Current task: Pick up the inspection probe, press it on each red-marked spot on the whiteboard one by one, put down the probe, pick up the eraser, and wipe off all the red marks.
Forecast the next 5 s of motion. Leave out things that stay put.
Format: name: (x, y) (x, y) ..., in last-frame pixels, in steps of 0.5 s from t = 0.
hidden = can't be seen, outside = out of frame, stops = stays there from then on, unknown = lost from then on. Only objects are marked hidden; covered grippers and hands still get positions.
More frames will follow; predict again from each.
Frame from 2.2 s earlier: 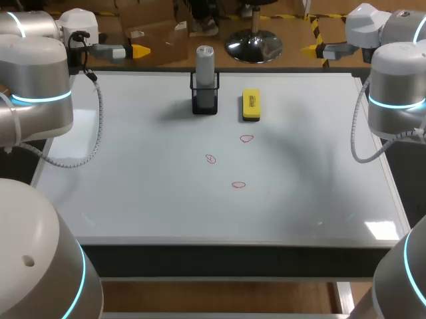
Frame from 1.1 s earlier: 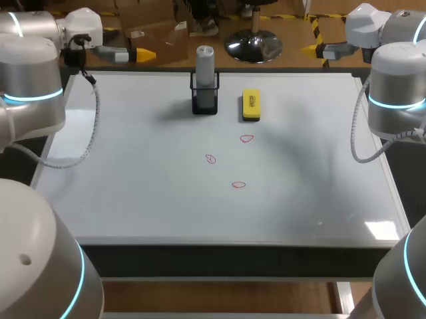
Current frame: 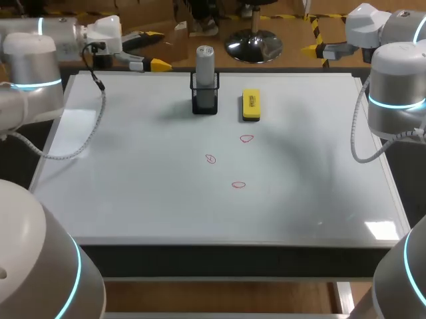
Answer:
gray cylindrical inspection probe: (205, 77) (205, 77) (205, 77) (205, 77) (205, 77) (204, 76) (204, 71) (204, 61) (202, 47) (189, 36) (164, 38)
robot's left gripper: (166, 49) (186, 54) (201, 59) (213, 61) (213, 62) (211, 63) (209, 58) (211, 49) (209, 33) (198, 19) (166, 24)

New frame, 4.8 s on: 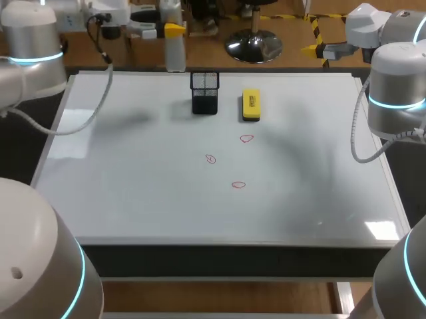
gray cylindrical inspection probe: (173, 33) (151, 45) (138, 55) (134, 60) stops
robot's left gripper: (179, 19) (153, 30) (140, 41) (139, 45) stops
robot's right gripper: (323, 36) (323, 36) (323, 36) (323, 36) (316, 42) (313, 55) (309, 65) (310, 63) (304, 65) (291, 85) (274, 98)

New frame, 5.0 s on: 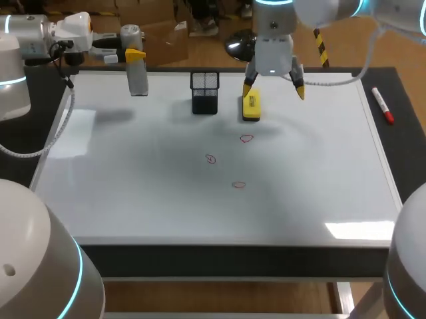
yellow whiteboard eraser: (251, 105) (251, 105) (251, 105) (251, 105) (251, 105) (251, 105) (261, 96) (293, 93) (317, 99) (327, 105) (333, 109)
robot's right gripper: (274, 98) (270, 100) (263, 100) (257, 101) (254, 103) (254, 105) (262, 97) (295, 92) (326, 103) (333, 109) (334, 109)

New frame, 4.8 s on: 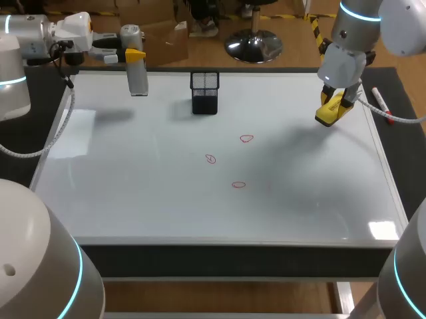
gray cylindrical inspection probe: (134, 60) (138, 65) (148, 78) (170, 101) (190, 116) (200, 124) (205, 126) (207, 128) (208, 129) (207, 129) (199, 122)
robot's left gripper: (139, 45) (140, 46) (150, 63) (175, 86) (198, 102) (208, 109) (213, 113) (215, 114) (215, 115) (215, 115) (208, 108)

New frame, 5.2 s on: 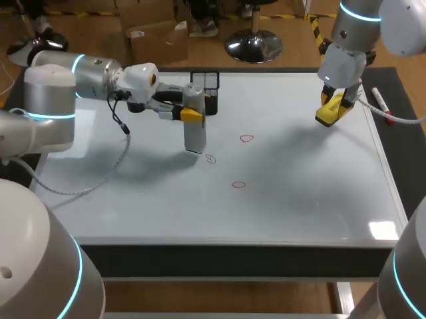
gray cylindrical inspection probe: (194, 118) (180, 113) (158, 120) (136, 133) (113, 146) (97, 156) (93, 158) stops
yellow whiteboard eraser: (333, 109) (333, 109) (333, 109) (333, 109) (333, 109) (333, 109) (329, 110) (305, 117) (262, 130) (230, 141) (212, 147)
robot's left gripper: (202, 104) (187, 99) (164, 105) (144, 116) (119, 131) (98, 140) stops
robot's right gripper: (334, 109) (334, 109) (334, 109) (334, 109) (334, 109) (334, 109) (334, 109) (305, 117) (264, 129) (230, 142) (209, 150)

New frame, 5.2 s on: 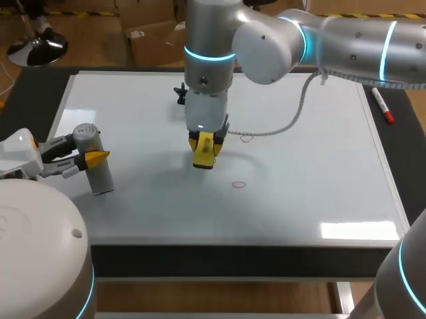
yellow whiteboard eraser: (205, 150) (204, 150) (199, 155) (201, 156) (206, 156) (215, 155) (223, 155) (235, 148) (258, 145) (296, 148) (326, 156)
robot's right gripper: (207, 150) (206, 151) (198, 157) (203, 158) (205, 157) (213, 157) (224, 157) (231, 150) (260, 145) (297, 149) (327, 156)

